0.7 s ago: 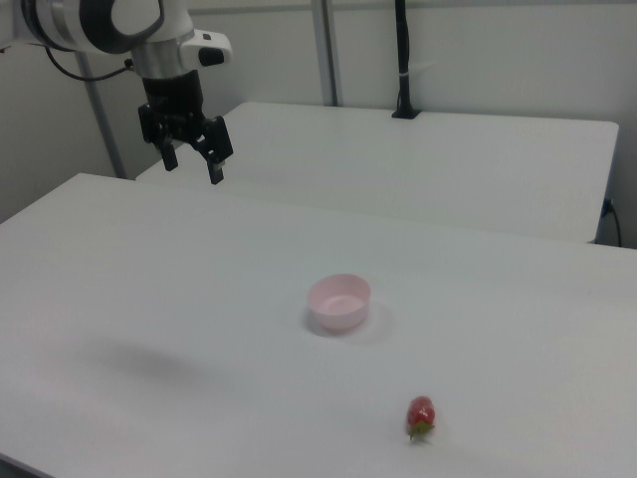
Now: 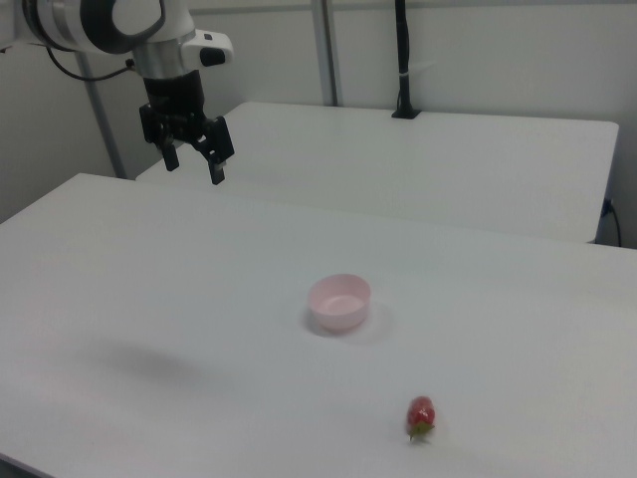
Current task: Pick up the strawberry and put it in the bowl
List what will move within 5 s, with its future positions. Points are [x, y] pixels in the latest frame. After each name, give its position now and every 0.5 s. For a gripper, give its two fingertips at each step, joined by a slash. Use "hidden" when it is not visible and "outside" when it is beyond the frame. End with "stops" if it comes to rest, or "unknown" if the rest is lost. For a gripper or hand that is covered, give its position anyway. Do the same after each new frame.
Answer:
gripper: [218, 181]/[176, 169] [260, 195]/[210, 188] [375, 295]/[317, 294] [444, 372]/[386, 367] [444, 402]/[393, 398] [439, 410]/[404, 408] [429, 403]/[411, 402] [416, 375]/[393, 374] [444, 408]/[393, 407] [422, 425]/[381, 395] [433, 422]/[400, 386]

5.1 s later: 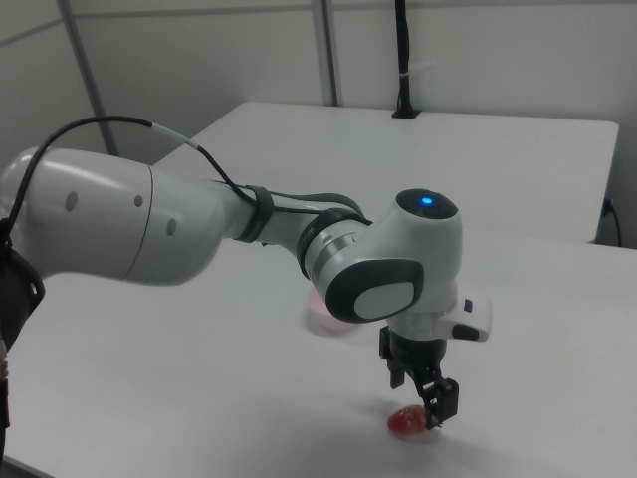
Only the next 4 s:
red strawberry: [412, 420] [410, 419] [409, 419] [393, 371] [370, 320] [349, 303] [341, 299] stops
gripper: [433, 424]/[400, 388] [429, 431]/[400, 397] [423, 428]/[407, 409] [420, 398]/[403, 382] [373, 301]/[358, 288] [350, 282]/[337, 270] [359, 287]/[331, 261] [337, 253]/[307, 227] [282, 224]/[249, 201]

